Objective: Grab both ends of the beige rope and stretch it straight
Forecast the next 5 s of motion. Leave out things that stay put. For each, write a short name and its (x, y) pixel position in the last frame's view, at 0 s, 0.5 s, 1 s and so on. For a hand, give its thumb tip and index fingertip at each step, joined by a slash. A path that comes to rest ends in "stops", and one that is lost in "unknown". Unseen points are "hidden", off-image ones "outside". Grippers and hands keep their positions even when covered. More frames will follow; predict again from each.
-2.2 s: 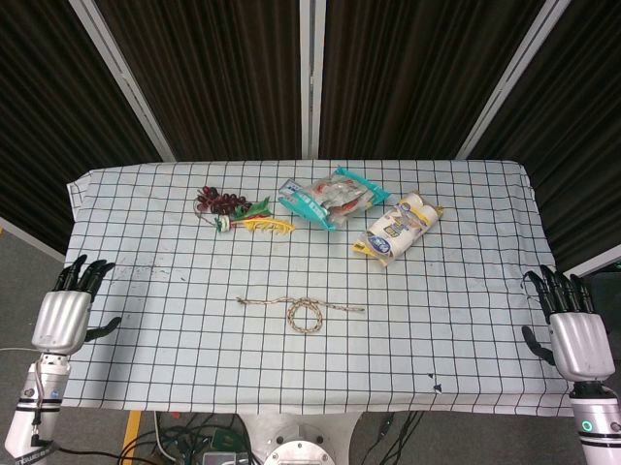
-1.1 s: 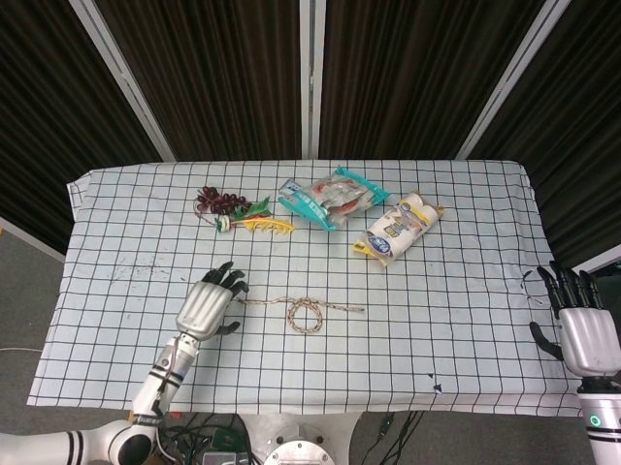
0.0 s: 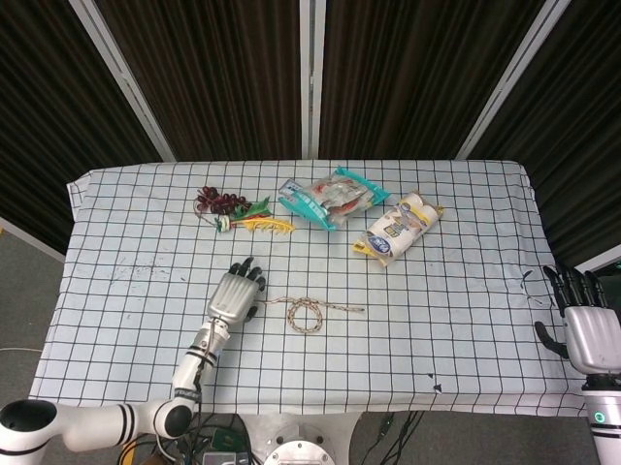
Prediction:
left robot hand: (255, 308)/(261, 290) (249, 305)/(251, 295) (247, 305)/(249, 298) (247, 304)/(248, 298) (247, 303)/(248, 298) (245, 301)/(246, 297) stops
right robot hand: (537, 323)/(543, 267) (539, 323)/(546, 266) (539, 322)/(547, 266) (539, 320)/(547, 266) (539, 320)/(546, 266) (535, 321)/(542, 266) (482, 319)/(477, 268) (422, 314)/(409, 272) (379, 307)/(364, 278) (368, 310)/(352, 285) (356, 313)/(342, 293)

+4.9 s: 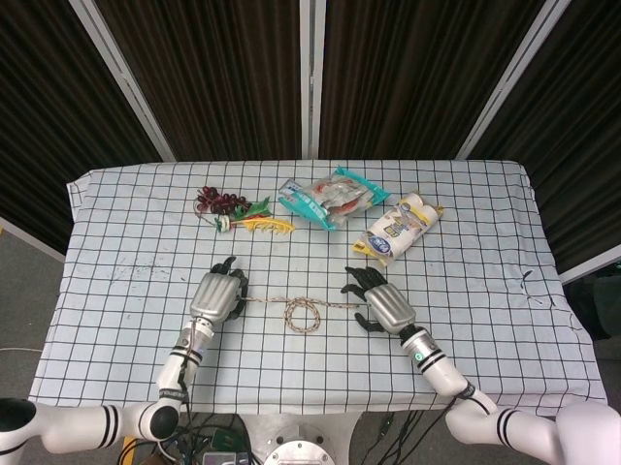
beige braided rope: (300, 311) (300, 311) (299, 311) (299, 311) (299, 311) (299, 311) (298, 311) (298, 310) (298, 305) (304, 302) (317, 301)
left robot hand: (243, 301)/(244, 296) (243, 301)/(244, 296) (242, 300)/(243, 295) (242, 300)/(243, 296) (242, 300)/(243, 296) (240, 300)/(241, 296) (238, 299)/(239, 295) (231, 296)/(232, 292) (210, 289)/(211, 285) (191, 287)/(192, 282) (175, 289)/(176, 284)
right robot hand: (357, 314)/(342, 292) (354, 312)/(342, 296) (352, 310)/(344, 301) (353, 308)/(348, 302) (353, 308)/(348, 303) (352, 308)/(348, 303) (355, 307)/(352, 303) (363, 306)/(360, 302) (386, 305)/(384, 300) (427, 307)/(425, 302) (464, 308)/(463, 304)

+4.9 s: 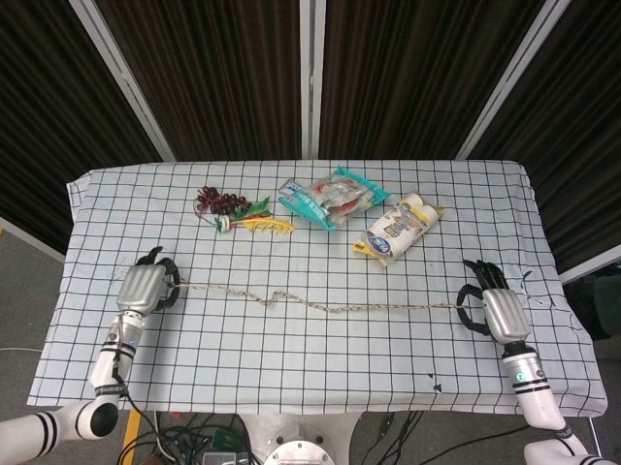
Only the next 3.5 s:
beige braided rope: (315, 301) (322, 300) (323, 303) (325, 306) (330, 307) stops
left robot hand: (177, 288)/(178, 283) (168, 292)/(169, 287) (165, 295)/(166, 291) (165, 298)/(165, 294) (163, 297)/(163, 293) (156, 291)/(158, 283) (131, 297)/(131, 280) (98, 337)/(94, 302)
right robot hand: (460, 308)/(459, 304) (478, 309)/(477, 304) (482, 313)/(481, 309) (481, 317)/(480, 312) (487, 319)/(486, 314) (500, 321)/(502, 278) (523, 322)/(529, 272) (529, 342)/(531, 289)

